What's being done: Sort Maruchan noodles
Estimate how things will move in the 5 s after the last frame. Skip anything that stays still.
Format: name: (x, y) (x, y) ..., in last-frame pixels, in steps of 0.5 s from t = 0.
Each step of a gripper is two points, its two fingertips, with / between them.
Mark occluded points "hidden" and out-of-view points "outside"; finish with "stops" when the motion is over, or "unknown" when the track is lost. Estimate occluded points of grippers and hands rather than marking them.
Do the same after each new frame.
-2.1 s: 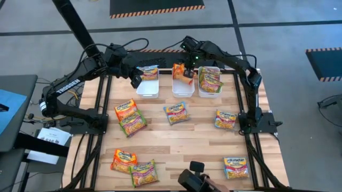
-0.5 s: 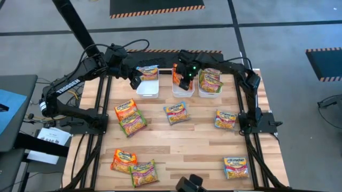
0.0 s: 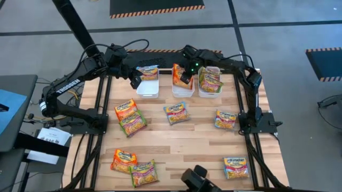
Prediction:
blue noodle packet: (226, 120) (226, 120) (226, 120) (226, 120) (226, 120) (226, 120) (226, 120) (226, 120) (225, 121) (223, 122) (216, 121)
robot's left gripper: (142, 73)/(142, 73) (138, 81)/(139, 81) (136, 89)/(139, 91) (138, 95)/(140, 98) (140, 101)/(142, 104) (141, 106)/(142, 110) stops
robot's right gripper: (183, 78)/(185, 75) (182, 76)/(183, 73) (187, 77)/(188, 74) (192, 85)/(193, 82) (207, 95)/(208, 91) (226, 110)/(229, 107) (226, 116)/(231, 112) (221, 115)/(227, 110) (218, 117)/(223, 112) (219, 119)/(220, 117) (213, 116)/(213, 116)

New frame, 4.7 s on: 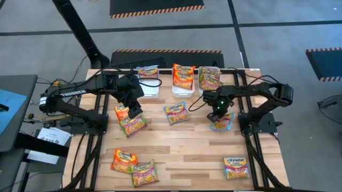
blue noodle packet: (222, 122) (212, 120) (195, 106) (182, 93) (175, 88) (174, 87) (175, 86) (169, 87) (158, 82) (149, 75) (145, 73)
robot's left gripper: (141, 107)/(142, 111) (141, 107)/(143, 111) (156, 89)/(158, 91) (156, 79)/(159, 80) (162, 79)/(165, 80) (167, 84)/(169, 85) (168, 85)/(168, 86) (164, 86)/(164, 86) (150, 80)/(150, 81) (142, 73)/(142, 73) (139, 73)/(139, 73)
robot's right gripper: (218, 118)/(219, 118) (206, 113)/(206, 113) (186, 96)/(186, 96) (175, 84)/(175, 84) (166, 79)/(166, 79) (166, 77)/(166, 77) (166, 79)/(167, 76) (171, 77)/(173, 69) (184, 69)/(187, 62) (189, 66)/(192, 60) (186, 64)/(189, 57)

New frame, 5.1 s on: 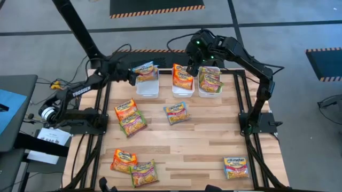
blue noodle packet: (144, 72) (146, 74) (147, 76) (147, 77) stops
robot's left gripper: (139, 74)/(139, 74) (143, 76)/(143, 76) (140, 75)/(142, 75) (140, 75)/(143, 76) (134, 65)/(137, 66) (130, 65)/(131, 66) (136, 88)/(134, 90) (136, 119)/(135, 120) (139, 135)/(139, 138) (141, 150)/(141, 153) (142, 160)/(142, 164)
robot's right gripper: (186, 63)/(189, 57) (186, 63)/(189, 57) (186, 63)/(189, 57) (186, 63)/(189, 57) (188, 66)/(191, 59) (196, 81)/(198, 74) (194, 87)/(196, 81) (192, 104)/(193, 98) (190, 118)/(192, 111) (187, 121)/(189, 114) (186, 118)/(188, 111)

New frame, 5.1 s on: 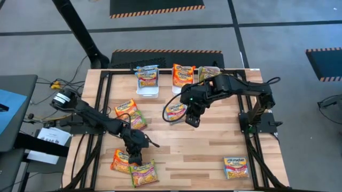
green noodle packet: (143, 173) (144, 175) (146, 176) (150, 167) stops
robot's left gripper: (142, 162)/(142, 165) (142, 167)/(142, 171) (143, 169)/(143, 169) (150, 160)/(150, 160) (150, 160)/(150, 160) (150, 160)/(150, 160) (149, 160)/(149, 160) (150, 159)/(150, 159) (150, 159)/(150, 159) (151, 158)/(151, 158) (153, 157)/(153, 157)
robot's right gripper: (186, 118)/(188, 111) (185, 117)/(187, 110) (185, 117)/(188, 111) (186, 121)/(188, 114) (185, 142)/(186, 135) (181, 161)/(181, 152) (171, 160)/(170, 152) (165, 156)/(164, 150) (161, 160)/(160, 154) (158, 161)/(158, 155) (158, 165)/(159, 160)

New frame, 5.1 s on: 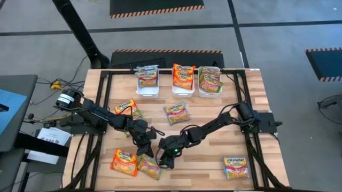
green noodle packet: (150, 166) (152, 166) (161, 161) (177, 143) (189, 122) (204, 92) (211, 83) stops
robot's left gripper: (153, 157)/(153, 157) (156, 156)/(156, 156) (155, 156)/(155, 156) (159, 148)/(159, 148) (164, 135)/(164, 135) (168, 115)/(168, 115) (167, 98)/(167, 98) (167, 95)/(167, 95) stops
robot's right gripper: (159, 164)/(160, 159) (162, 162)/(162, 162) (171, 156)/(171, 156) (182, 142)/(182, 142) (193, 124)/(193, 124) (209, 97)/(209, 97) (218, 80)/(218, 80) (214, 80)/(214, 79) (212, 82)/(212, 81) (212, 83)/(215, 79) (215, 88)/(219, 85)

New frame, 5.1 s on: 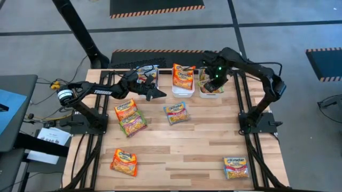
robot's left gripper: (166, 95)/(166, 95) (166, 95)/(166, 95) (166, 95)/(166, 95) (166, 96)/(166, 96) (165, 95)/(165, 95) (158, 90)/(158, 90) (145, 97)/(145, 97) (131, 124)/(131, 124) (124, 135)/(123, 138) (123, 145)/(121, 148) (128, 149)/(127, 153)
robot's right gripper: (215, 91)/(219, 87) (214, 94)/(219, 91) (212, 93)/(217, 90) (210, 91)/(214, 89) (211, 89)/(215, 87) (204, 83)/(207, 80) (202, 90)/(204, 86) (196, 99)/(199, 96) (191, 117)/(194, 114) (183, 128)/(186, 124) (183, 129)/(186, 125)

